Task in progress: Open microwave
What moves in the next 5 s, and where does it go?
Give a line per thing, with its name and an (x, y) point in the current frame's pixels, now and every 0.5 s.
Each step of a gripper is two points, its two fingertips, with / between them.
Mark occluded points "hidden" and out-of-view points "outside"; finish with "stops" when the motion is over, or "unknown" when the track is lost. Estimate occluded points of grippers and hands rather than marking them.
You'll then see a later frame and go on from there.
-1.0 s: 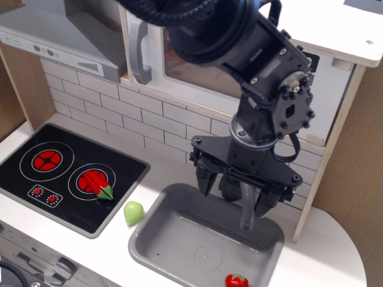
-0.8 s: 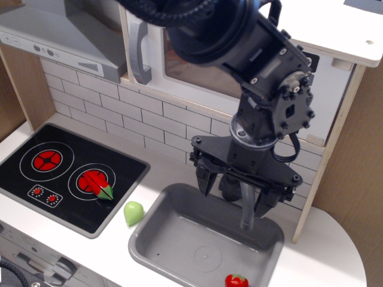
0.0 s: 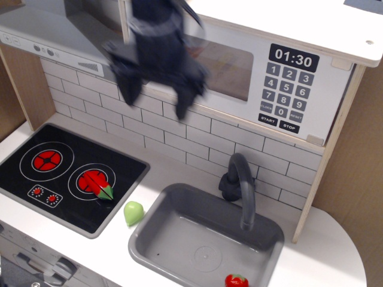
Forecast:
white microwave door: (234, 75) (234, 75) (234, 75) (234, 75) (234, 75) (225, 85) (217, 96) (217, 96) (217, 96) (217, 96) (209, 114)
black robot gripper: (130, 105)/(181, 120) (104, 64)/(151, 73) (105, 56)/(148, 62) (110, 50)/(142, 55) (126, 51)/(142, 54) (109, 78)/(125, 81) (87, 106)/(124, 114) (20, 93)/(66, 99) (0, 43)/(39, 50) (62, 65)/(107, 72) (84, 109)/(135, 121)

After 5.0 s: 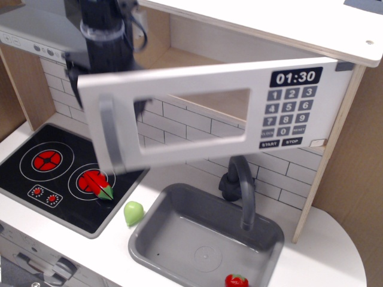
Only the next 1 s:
white microwave door: (209, 114) (248, 154) (308, 188)
black robot gripper: (84, 109)/(135, 121) (139, 161)/(190, 179) (209, 193)/(261, 218)

